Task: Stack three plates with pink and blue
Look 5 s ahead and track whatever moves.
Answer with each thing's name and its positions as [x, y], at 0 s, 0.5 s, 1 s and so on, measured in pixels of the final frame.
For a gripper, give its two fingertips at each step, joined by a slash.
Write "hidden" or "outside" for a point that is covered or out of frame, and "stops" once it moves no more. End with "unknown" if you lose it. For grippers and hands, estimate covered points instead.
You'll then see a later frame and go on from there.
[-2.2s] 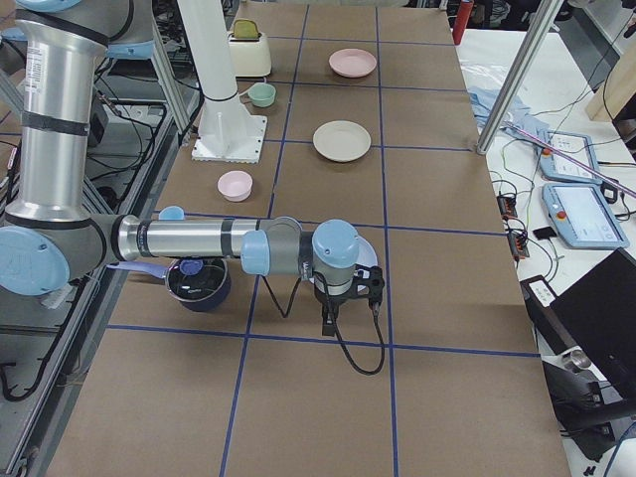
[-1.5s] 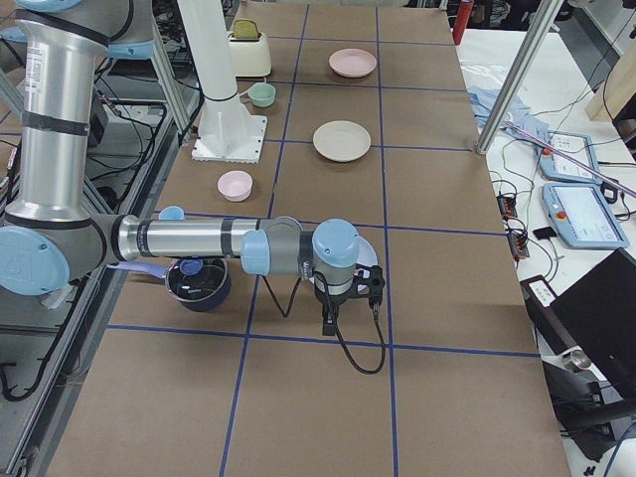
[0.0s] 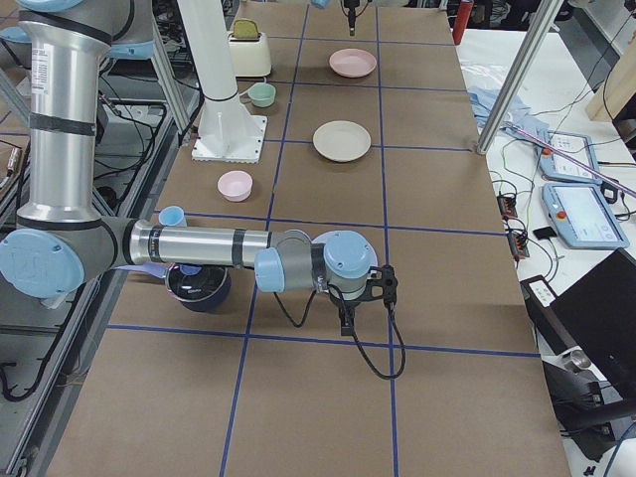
pink plate: [353, 63] [353, 63] [353, 63] [350, 58] [347, 53] [350, 50] [353, 49] [354, 54] [355, 67] [353, 90] [348, 113]
blue plate: [341, 259] [341, 259] [341, 259] [341, 259] [341, 259] [341, 259] [341, 259] [341, 259] [336, 258] [337, 246] [344, 228]
robot's left gripper: [350, 38]/[349, 43] [348, 49]/[348, 54] [348, 56]/[347, 59] [347, 54]/[347, 55] [346, 44]/[346, 44] [347, 42]/[347, 42] [349, 42]/[349, 43] [350, 47]/[350, 47] [349, 56]/[349, 56] [346, 80]/[346, 80] [340, 107]/[340, 107]
robot's right gripper: [345, 292]/[347, 326] [344, 291]/[346, 326] [343, 290]/[345, 324] [337, 289]/[340, 321] [338, 291]/[343, 322] [345, 294]/[350, 323] [344, 289]/[348, 318] [340, 288]/[344, 314] [337, 291]/[339, 304] [337, 281]/[337, 283] [348, 254]/[348, 255]

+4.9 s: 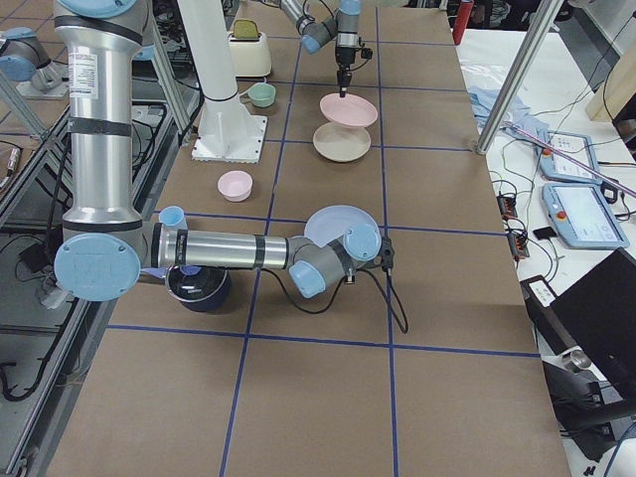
pink plate: [349, 110] [346, 121] [344, 131] [342, 139] stops
blue plate: [342, 233] [349, 214] [357, 196] [362, 174] [358, 142] [351, 136] [343, 136] stops
robot's left gripper: [340, 101]/[341, 101] [335, 116]/[336, 116] [332, 119]/[334, 120] [340, 103]/[345, 105] [353, 79]/[356, 82] [357, 66]/[358, 69] [357, 62]/[358, 66] [357, 62]/[358, 66] [356, 63]/[357, 67] [359, 57]/[358, 61] [371, 22]/[368, 30]
robot's right gripper: [345, 262]/[345, 264] [354, 233]/[354, 234] [358, 219]/[358, 220] [365, 188]/[365, 190] [357, 162]/[357, 163] [342, 155]/[342, 156] [339, 153]/[339, 154] [340, 150]/[340, 151] [343, 145]/[342, 158] [364, 148]/[360, 170] [380, 190]/[381, 213]

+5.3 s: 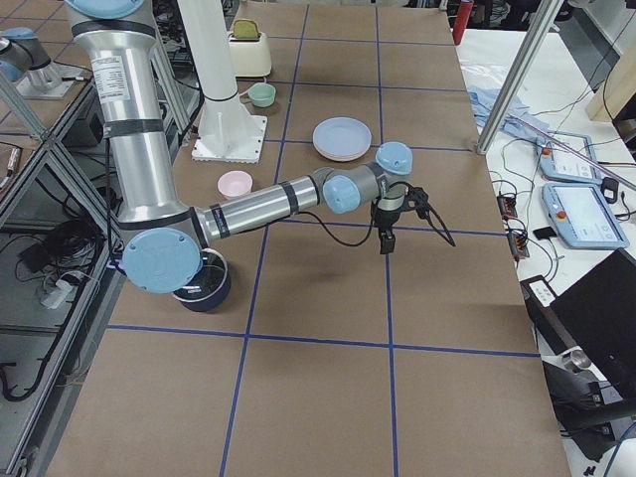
robot's left gripper: outside/[371, 9] outside outside outside outside/[350, 1] outside/[350, 0] outside/[348, 2] stops
robot's right gripper: [378, 226]/[383, 251] [369, 256]/[377, 284] [360, 282]/[363, 314] [357, 301]/[354, 334] [352, 308]/[346, 344] [353, 305]/[347, 341] stops

